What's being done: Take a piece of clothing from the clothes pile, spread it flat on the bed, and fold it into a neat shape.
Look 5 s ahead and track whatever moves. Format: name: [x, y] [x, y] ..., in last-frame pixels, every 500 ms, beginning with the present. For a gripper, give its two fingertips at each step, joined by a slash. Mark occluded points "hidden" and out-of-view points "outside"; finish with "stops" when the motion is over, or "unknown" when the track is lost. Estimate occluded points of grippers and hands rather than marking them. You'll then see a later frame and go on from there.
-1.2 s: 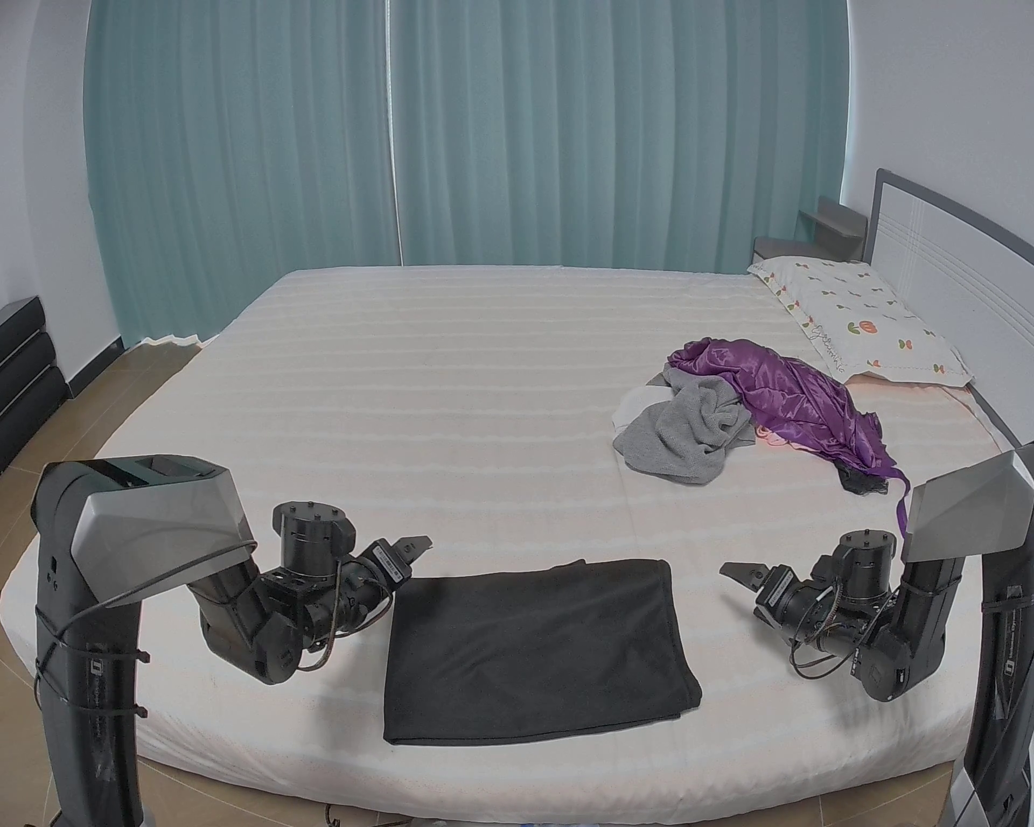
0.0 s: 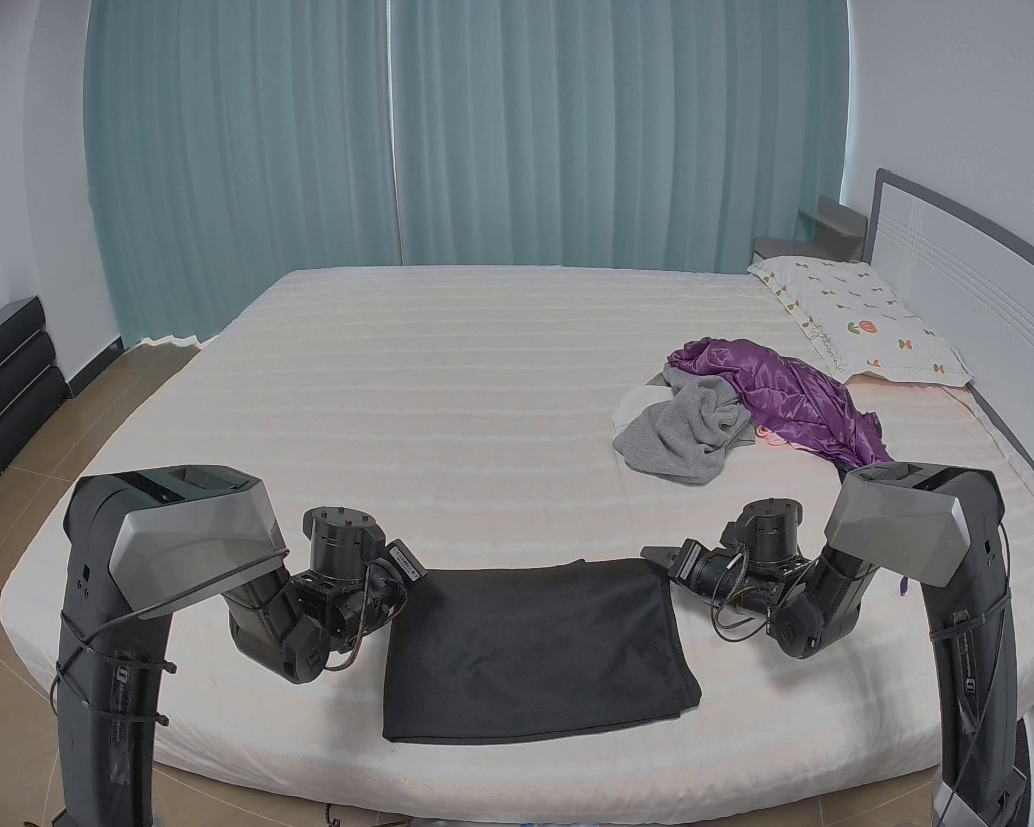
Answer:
black folded garment: [538, 653] [538, 649] [538, 649] [538, 640] [538, 630] stops
robot's left gripper: [405, 562]/[408, 559] [405, 563]/[409, 561] [402, 567]/[412, 558] [373, 592]/[420, 548] [377, 612]/[425, 569] [381, 622]/[437, 591] [392, 624]/[450, 598] [417, 610]/[422, 608] [417, 608]/[421, 605] [415, 602]/[419, 600] [406, 594]/[410, 591]
robot's right gripper: [645, 552]/[673, 571] [665, 550]/[667, 552] [662, 546]/[676, 557] [698, 548]/[735, 583] [761, 560]/[782, 612] [758, 568]/[780, 619] stops

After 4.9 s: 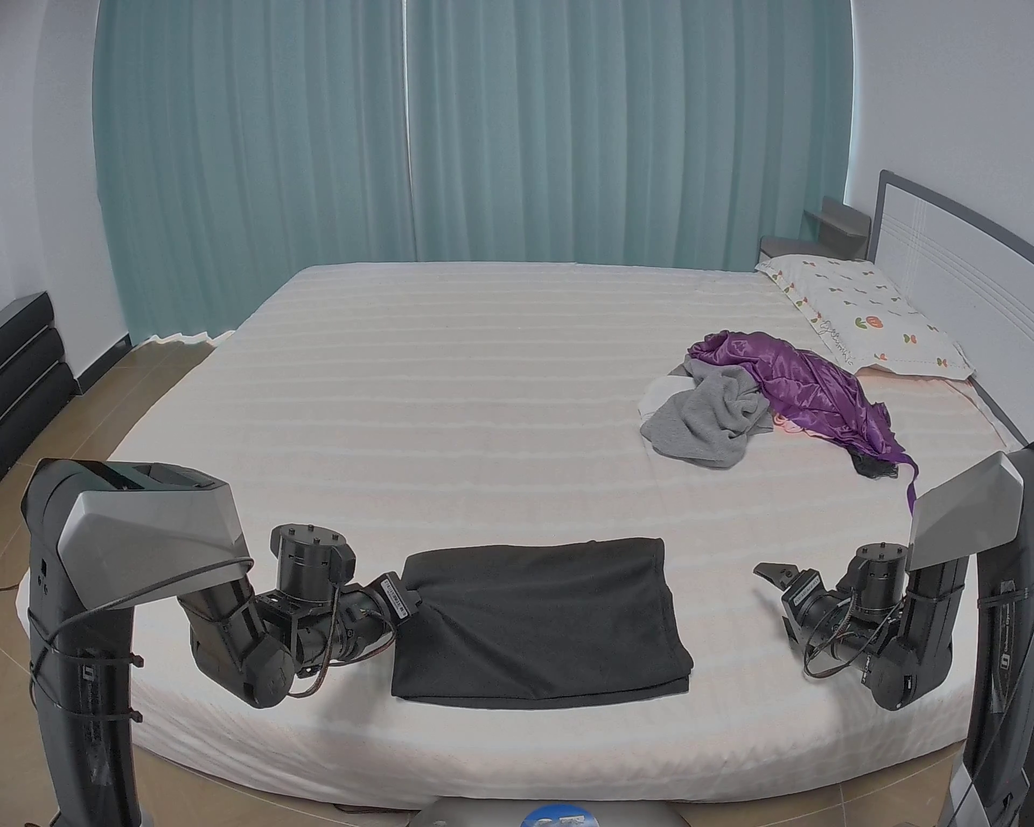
robot's left gripper: [409, 596]/[413, 593] [400, 591]/[404, 588] [397, 590]/[401, 588] [395, 592]/[399, 589] [368, 608]/[419, 570] [333, 559]/[375, 509] [244, 438]/[286, 379] [111, 405]/[151, 354] outside/[21, 481] outside outside/[66, 683]
robot's right gripper: [757, 571]/[779, 622] [757, 570]/[779, 621] [757, 570]/[779, 621] [757, 570]/[779, 621] [758, 569]/[779, 620] [790, 530]/[810, 584] [886, 424]/[911, 466] [964, 503]/[989, 509] [975, 667]/[1013, 624] outside [976, 690]/[1032, 650]

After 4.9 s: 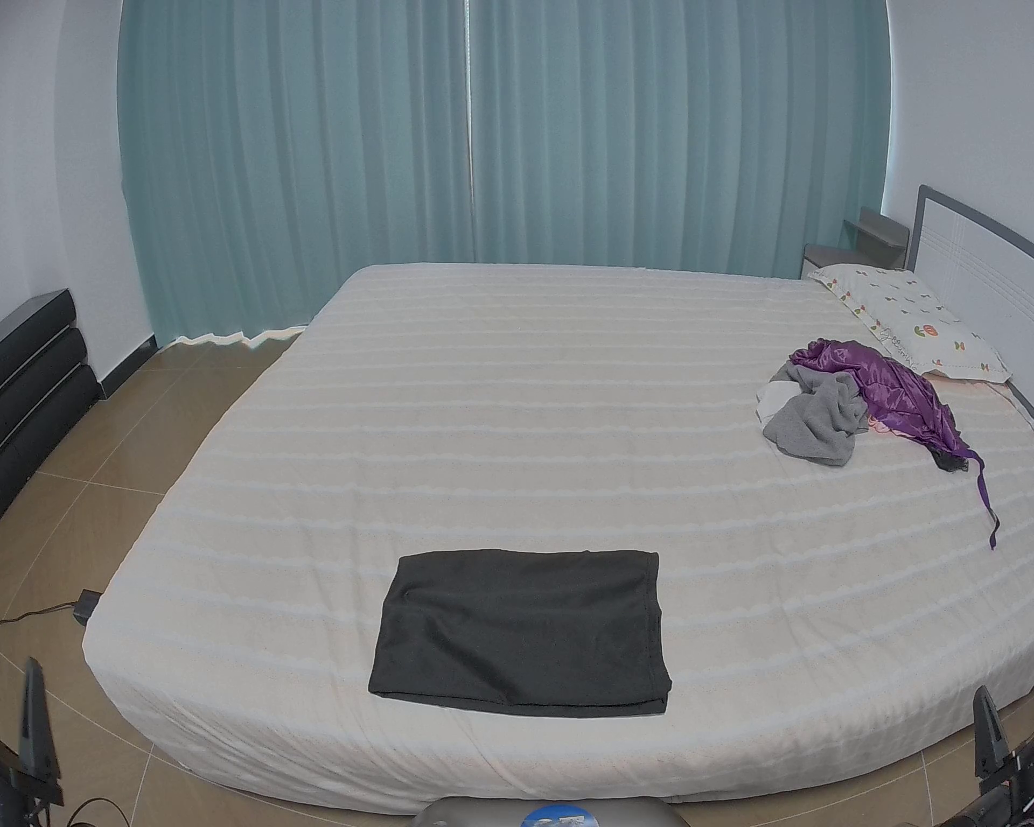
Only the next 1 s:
robot's left gripper: outside/[29, 656] [47, 679]/[120, 727] [51, 690]/[123, 729]
robot's right gripper: [982, 685]/outside [969, 697]/[1024, 660] [969, 698]/[1024, 660]

